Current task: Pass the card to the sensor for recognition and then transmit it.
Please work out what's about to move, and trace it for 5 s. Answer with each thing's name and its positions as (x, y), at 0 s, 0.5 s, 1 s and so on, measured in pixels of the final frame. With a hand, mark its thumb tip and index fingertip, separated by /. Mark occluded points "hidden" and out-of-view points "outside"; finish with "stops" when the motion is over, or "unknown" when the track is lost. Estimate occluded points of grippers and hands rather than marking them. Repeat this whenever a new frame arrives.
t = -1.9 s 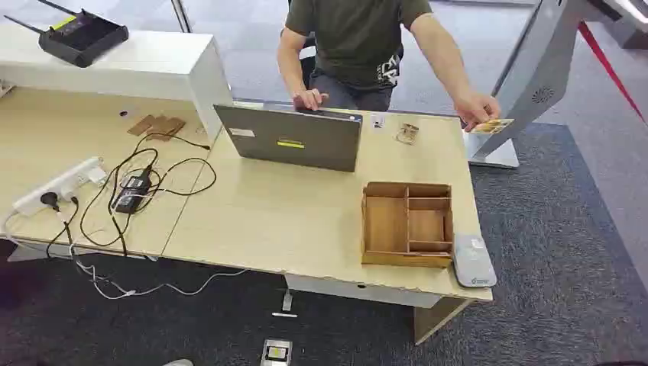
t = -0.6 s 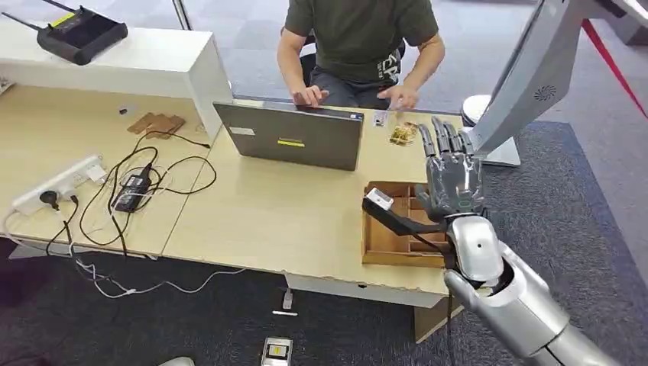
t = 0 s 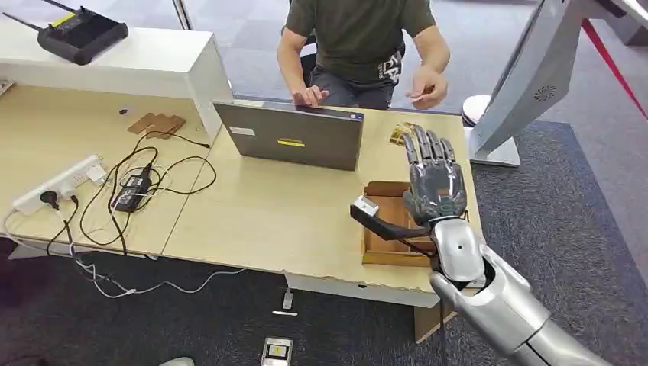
white ID card: (417, 98) (411, 148) (412, 156) (428, 160) (483, 183) (507, 210) (495, 232) (492, 251) (500, 259) (488, 267) (483, 270)
robot hand: (407, 192)/(407, 134) (405, 190)/(402, 134) (410, 173)/(407, 148) (423, 170)/(423, 154) (473, 194)/(470, 181) (497, 223)/(491, 212) (489, 245)/(481, 234) (487, 263)/(479, 252) (494, 269)/(486, 258) (484, 277)/(474, 268) (479, 280)/(468, 271)
human hand on the left: (328, 93)/(322, 101) (328, 93)/(321, 101) (328, 93)/(321, 101) (328, 93)/(322, 101) (327, 93)/(321, 101) (330, 90)/(325, 99) (336, 85)/(332, 95) (340, 55)/(338, 61) (338, 1)/(340, 0) outside (335, 3)/(345, 0)
human hand on the right: (409, 96)/(417, 103) (403, 136)/(413, 147) (406, 146)/(415, 152) (410, 133)/(414, 141) (401, 125)/(408, 133) (393, 124)/(404, 133) stops

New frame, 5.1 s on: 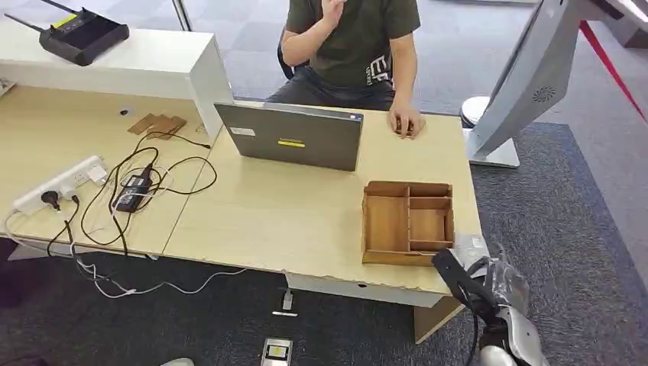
white ID card: (482, 270) (511, 230) (462, 192) hidden hidden hidden hidden hidden hidden hidden hidden
robot hand: (478, 280)/(468, 271) (498, 242)/(492, 232) (453, 203)/(444, 191) (413, 185)/(404, 173) (376, 181)/(368, 169) (339, 177)/(332, 166) (347, 176)/(343, 162) (368, 175)/(366, 158) (382, 176)/(383, 156) stops
human hand on the left: (335, 3)/(345, 0) (320, 90)/(314, 99) stops
human hand on the right: (393, 128)/(404, 136) (392, 128)/(403, 136) (393, 127)/(405, 134) (383, 125)/(394, 134) (367, 123)/(374, 136) (351, 122)/(353, 137) (359, 123)/(363, 140) (375, 124)/(380, 142) (387, 126)/(392, 145) (394, 128)/(397, 147) (394, 127)/(397, 147)

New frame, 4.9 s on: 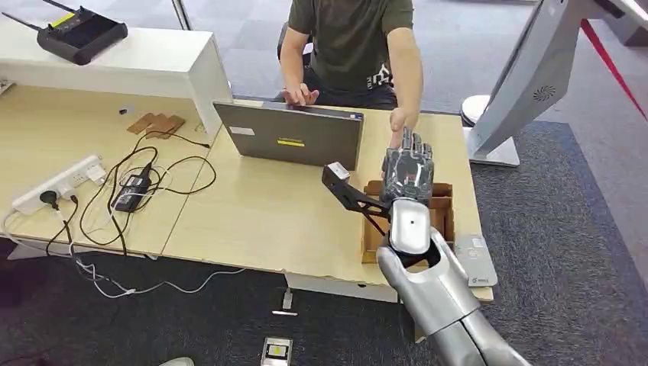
robot hand: (386, 179)/(388, 158) (377, 186)/(387, 148) (415, 187)/(433, 122) (454, 188)/(480, 96) (448, 213)/(470, 129) (431, 244)/(446, 176) (425, 263)/(435, 201) (422, 271)/(428, 212) (426, 274)/(431, 217) (430, 273)/(436, 217) (433, 272)/(440, 218)
human hand on the right: (394, 128)/(397, 148) (396, 122)/(397, 145) (387, 117)/(391, 133) (378, 112)/(385, 122) (378, 115)/(385, 125) (380, 120)/(386, 133) stops

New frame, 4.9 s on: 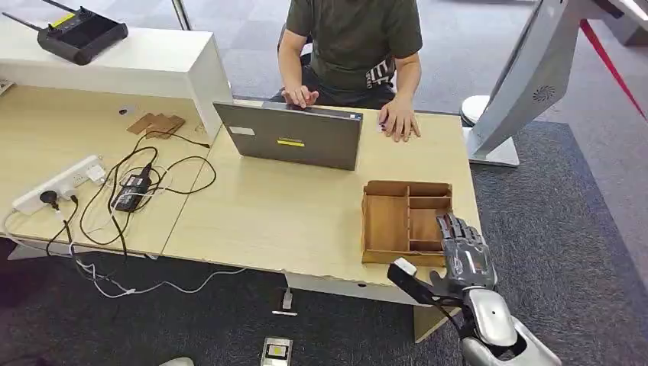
tan card: hidden hidden hidden (434, 245) (438, 242) (445, 233) (431, 230) (414, 216) (395, 196) (376, 175) (377, 166)
robot hand: (433, 273)/(440, 217) (433, 269)/(440, 222) (434, 263)/(439, 228) (438, 252)/(439, 236) (443, 246)/(440, 231) (447, 235)/(442, 222) (437, 230)/(431, 217) (420, 216)/(414, 203) (398, 196)/(394, 181) (377, 177)/(374, 160) (376, 176)/(375, 148)

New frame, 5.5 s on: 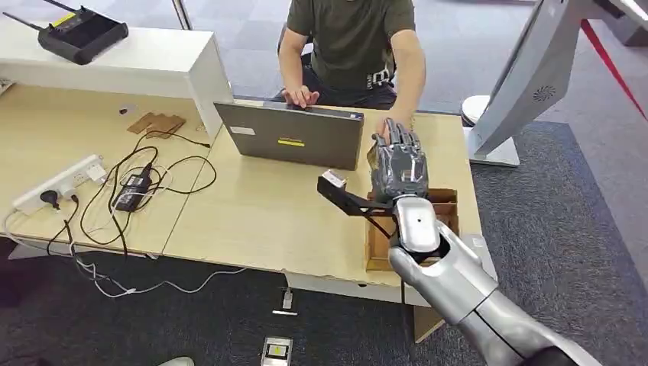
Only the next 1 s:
tan card: (378, 157) (395, 100) (389, 116)
robot hand: (376, 176)/(377, 136) (422, 155)/(490, 111) (590, 236)/(640, 238)
human hand on the right: (378, 139)/(387, 147) (394, 98)/(399, 105) (385, 109)/(392, 115)

